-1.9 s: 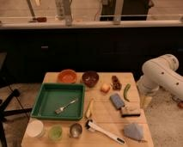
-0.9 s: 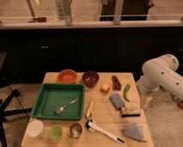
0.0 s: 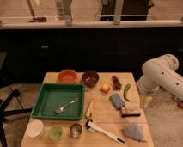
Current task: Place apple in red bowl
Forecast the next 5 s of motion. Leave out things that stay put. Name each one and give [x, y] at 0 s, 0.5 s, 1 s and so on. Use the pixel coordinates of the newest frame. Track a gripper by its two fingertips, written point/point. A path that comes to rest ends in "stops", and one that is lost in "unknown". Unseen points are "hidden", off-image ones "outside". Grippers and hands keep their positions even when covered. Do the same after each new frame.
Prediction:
robot's right gripper: [142, 107]/[136, 86] [142, 107]/[136, 86] [142, 107]/[136, 86] [141, 106]/[136, 86] [134, 102]/[126, 82] [127, 99]/[120, 80] [122, 98]/[116, 80] [122, 98]/[115, 81] [118, 99]/[114, 82] [115, 100]/[112, 83] [113, 98]/[111, 82]

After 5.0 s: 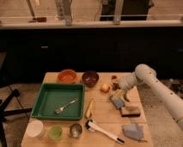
yellow-red apple: [105, 88] [105, 88] [105, 88] [105, 88] [105, 88] [105, 88] [106, 87] [107, 85] [107, 80] [104, 76] [103, 75]
robot's right gripper: [113, 98]/[111, 82] [109, 97]/[108, 81] [105, 94]/[104, 80] [104, 94]/[103, 80] [105, 93]/[104, 83] [105, 89]/[105, 87] [105, 88]/[105, 87] [107, 85]/[107, 84] [107, 80]/[107, 79] [103, 76]/[103, 75] [103, 76]/[102, 75]

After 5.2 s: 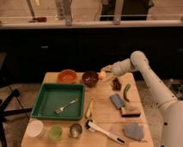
yellow-red apple: [103, 75] [100, 74] [94, 72] [88, 70] [83, 69] [79, 69] [74, 69] [72, 71] [71, 72] [71, 74] [71, 74]
robot's right gripper: [103, 76]/[102, 75] [99, 74]/[99, 73] [95, 72]/[95, 71] [89, 70]/[89, 69] [83, 70]/[83, 69] [80, 70]/[80, 69] [74, 70]/[74, 69] [72, 71]/[72, 70] [71, 72]/[71, 72] [71, 73]/[71, 72] [70, 74]/[71, 73]

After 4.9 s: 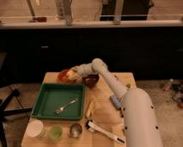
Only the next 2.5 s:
robot's right gripper: [70, 74]/[71, 73] [71, 75]/[71, 73] [70, 75]/[71, 73] [70, 75]/[71, 72] [69, 79]/[72, 69] [69, 80]/[72, 68]

